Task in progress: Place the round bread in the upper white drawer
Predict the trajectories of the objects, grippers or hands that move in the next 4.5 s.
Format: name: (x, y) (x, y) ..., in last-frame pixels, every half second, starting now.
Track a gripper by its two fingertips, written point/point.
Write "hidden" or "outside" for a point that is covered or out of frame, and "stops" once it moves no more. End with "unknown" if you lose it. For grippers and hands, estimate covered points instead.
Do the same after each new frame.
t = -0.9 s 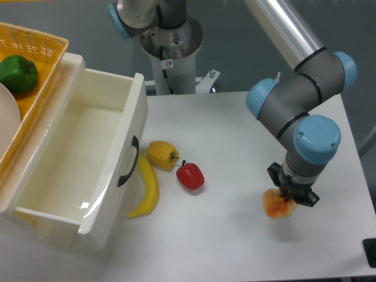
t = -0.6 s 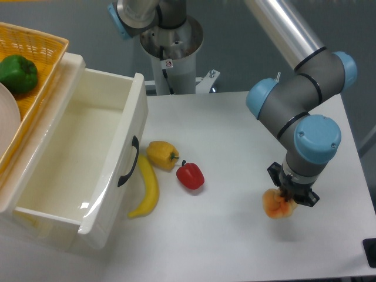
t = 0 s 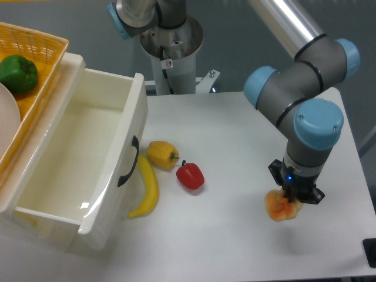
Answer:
round bread roll: (283, 205) (253, 200) (212, 183) (161, 170) (109, 157) (81, 151) (77, 143) (102, 141) (109, 141) (109, 141)
gripper: (287, 197)/(287, 197) (257, 191)/(257, 191) (216, 173)/(216, 173) (165, 158)/(165, 158) (114, 146)/(114, 146) (85, 140)/(80, 137) (94, 152)/(63, 128) (96, 153)/(64, 129) (140, 165)/(105, 144) (203, 180)/(171, 159)

